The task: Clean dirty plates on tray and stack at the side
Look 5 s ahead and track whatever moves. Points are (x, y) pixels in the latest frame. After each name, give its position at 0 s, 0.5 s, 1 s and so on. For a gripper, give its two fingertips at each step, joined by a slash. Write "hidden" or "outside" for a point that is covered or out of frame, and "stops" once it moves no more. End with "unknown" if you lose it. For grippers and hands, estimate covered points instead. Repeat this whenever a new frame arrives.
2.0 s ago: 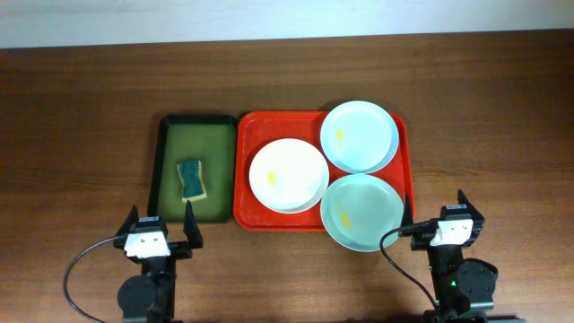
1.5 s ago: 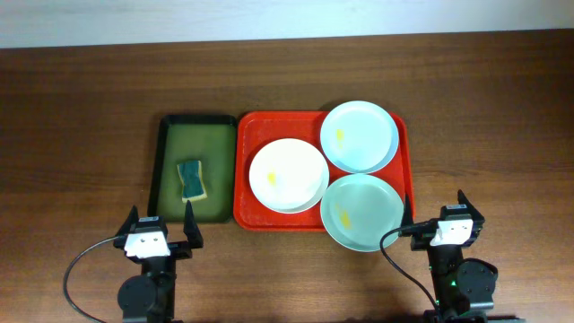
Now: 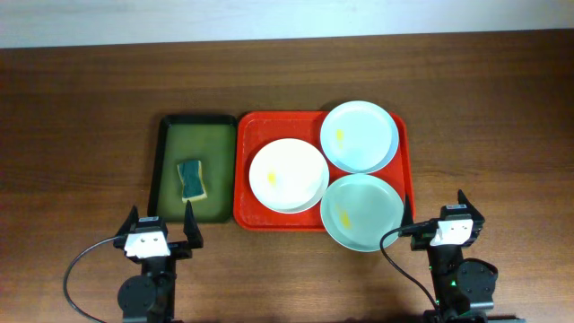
green and yellow sponge: (192, 180) (192, 180) (192, 180) (192, 180) (192, 180) (192, 180) (192, 180) (192, 180) (192, 181) (188, 166) (180, 137)
robot's left gripper: (137, 208)/(186, 202) (137, 208)/(186, 202) (137, 208)/(186, 202) (144, 201)/(193, 201) (117, 143)/(178, 149) (180, 170)/(196, 166) (181, 175)/(199, 171) (184, 173)/(197, 170) (182, 183)/(195, 179) (191, 184)/(191, 184) (186, 142)/(186, 142)
robot's right gripper: (409, 196)/(458, 193) (408, 196)/(458, 192) (409, 196)/(458, 193) (397, 197)/(445, 188) (405, 136)/(455, 131) (325, 164)/(348, 163) (328, 170)/(332, 170) (320, 172)/(326, 172) stops

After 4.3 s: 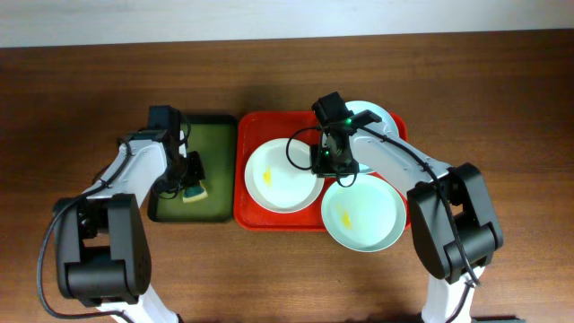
green and yellow sponge: (193, 181) (180, 143) (186, 142) (198, 150) (241, 155) (260, 161) (263, 157) (272, 158) (278, 167) (236, 174) (195, 181)
robot's left gripper: (187, 185)/(195, 183) (175, 137)/(175, 137) (191, 144)/(191, 144) (194, 147)/(194, 147) (232, 145)/(232, 145) (263, 159)/(263, 159) (286, 172)/(286, 172) (267, 160)/(267, 160) (268, 167)/(268, 167) (216, 150)/(216, 150) (179, 166)/(198, 161)

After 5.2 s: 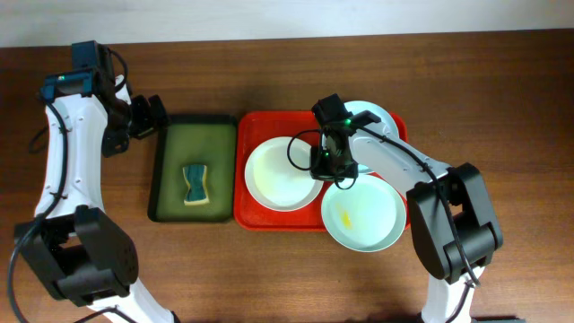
white plate: (284, 174) (282, 175) (267, 158) (210, 109) (188, 88) (302, 119) (439, 134) (451, 157) stops
pale green plate: (363, 213) (363, 213) (363, 213) (363, 213) (363, 213) (363, 213) (363, 213) (363, 213) (363, 213) (361, 212) (342, 203)
robot's right gripper: (320, 177)/(324, 177) (319, 181)/(319, 181) (311, 151)/(311, 151) (257, 103)/(257, 103) (220, 72)/(220, 72) (288, 107)/(288, 107) (500, 167)/(500, 167) (451, 160)/(465, 168) (399, 203)/(416, 206) (404, 222)/(410, 223) (376, 218)/(377, 218)

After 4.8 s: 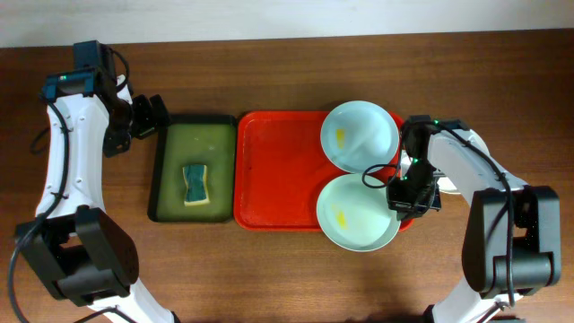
pale green plate: (359, 212) (316, 190) (291, 178) (291, 178) (291, 178) (293, 183) stops
green and yellow sponge: (196, 184) (196, 184) (196, 184) (196, 184) (196, 184) (196, 184) (196, 184) (196, 184) (196, 184) (196, 184) (191, 170)
robot's left gripper: (131, 146)/(170, 125) (131, 146)/(170, 124) (131, 146)/(170, 125) (131, 146)/(170, 125) (131, 146)/(170, 125) (131, 146)/(170, 125) (131, 146)/(170, 125) (131, 146)/(170, 125) (145, 157)/(171, 145) (191, 187)/(206, 185) (195, 185)/(195, 185)
robot's right gripper: (399, 219)/(401, 220) (331, 194)/(331, 195) (328, 168)/(339, 168) (330, 176)/(333, 176) (330, 174)/(330, 174) (328, 192)/(336, 193) (336, 180)/(338, 180) (333, 180)/(337, 180) (332, 182)/(332, 182) stops

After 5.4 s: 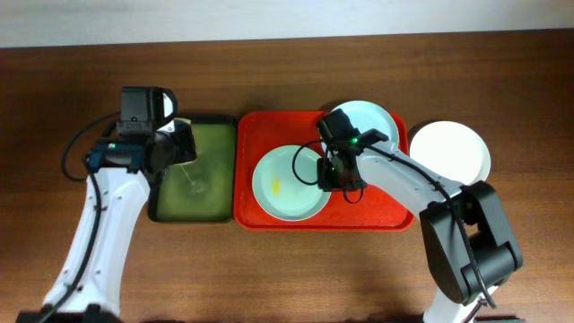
pale green plate: (291, 183) (291, 183) (288, 182) (283, 181) (283, 182) (283, 182) (283, 182) (283, 182) (283, 182) (255, 161) (228, 139)
green and yellow sponge: (182, 141) (189, 150) (190, 149) (248, 165) (272, 176) (283, 185) (292, 195) (249, 182) (205, 170) stops
robot's left gripper: (178, 142)/(178, 142) (186, 152)/(186, 152) (193, 152)/(193, 152) (260, 156)/(260, 156) (259, 177)/(259, 177) (260, 156)/(260, 156) (294, 192)/(294, 192) (209, 161)/(209, 161) (110, 119)/(154, 97) stops
robot's right gripper: (329, 184)/(336, 184) (328, 182)/(334, 182) (329, 182)/(329, 182) (321, 182)/(321, 182) (320, 183)/(320, 183) (322, 183)/(322, 183) (322, 184)/(322, 184) (307, 182)/(335, 185) (313, 185)/(330, 188) (329, 188)/(329, 188) (268, 139)/(268, 139)

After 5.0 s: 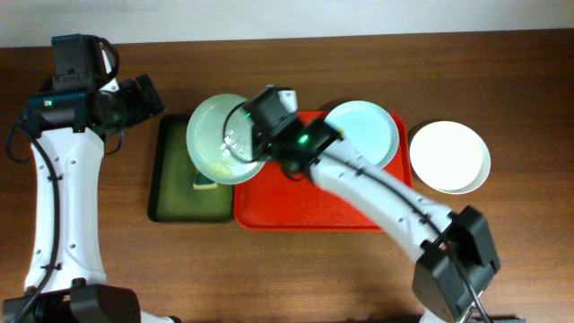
pale green plate: (228, 139) (218, 150) (208, 161) (365, 148) (460, 157) (450, 155) stops
light blue plate: (360, 136) (360, 136) (360, 136) (360, 136) (360, 136) (360, 136) (352, 141) (333, 153) (314, 166) (306, 170) (306, 170)
robot's left gripper: (111, 121)/(155, 98) (111, 121)/(155, 98) (111, 121)/(155, 98) (111, 121)/(155, 98) (111, 121)/(155, 98) (111, 121)/(155, 98) (111, 121)/(155, 98) (111, 121)/(155, 98) (111, 121)/(155, 98) (117, 124)/(160, 102) (155, 164)/(192, 149)
robot's right gripper: (268, 139)/(268, 139) (222, 158)/(222, 158) (244, 146)/(244, 146) (458, 144)/(459, 144) (494, 179)/(497, 182) (396, 141)/(417, 142) (392, 132)/(402, 132) (358, 168)/(359, 168) (335, 146)/(373, 150) (345, 171)/(357, 173) (339, 164)/(347, 165)

